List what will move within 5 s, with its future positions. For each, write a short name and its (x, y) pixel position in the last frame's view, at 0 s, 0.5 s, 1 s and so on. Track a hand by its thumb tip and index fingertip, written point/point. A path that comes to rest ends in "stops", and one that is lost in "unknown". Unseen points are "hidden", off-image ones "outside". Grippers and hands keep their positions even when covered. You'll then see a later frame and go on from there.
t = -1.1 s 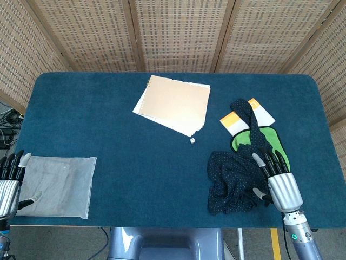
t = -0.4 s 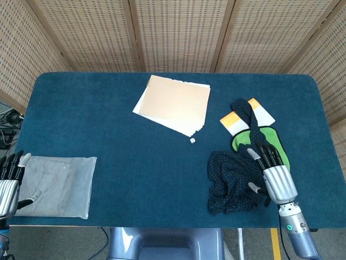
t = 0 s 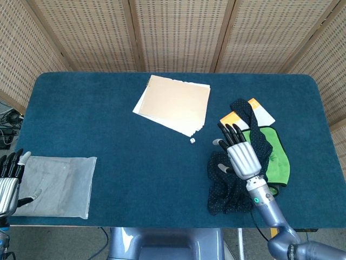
small white die: (192, 141) (192, 141) (192, 141) (192, 141) (192, 141) (192, 141) (192, 141) (189, 141) (193, 155) (190, 156) (188, 156)
right robot hand: (219, 165)/(214, 142) (195, 152)/(192, 135) (191, 150)/(188, 136) (192, 148)/(190, 136) (192, 145)/(190, 136) (193, 144)/(191, 137) (192, 143)/(191, 138) (190, 144)/(189, 138) (194, 157)/(192, 149) (199, 164)/(191, 144) (224, 162)/(218, 130)

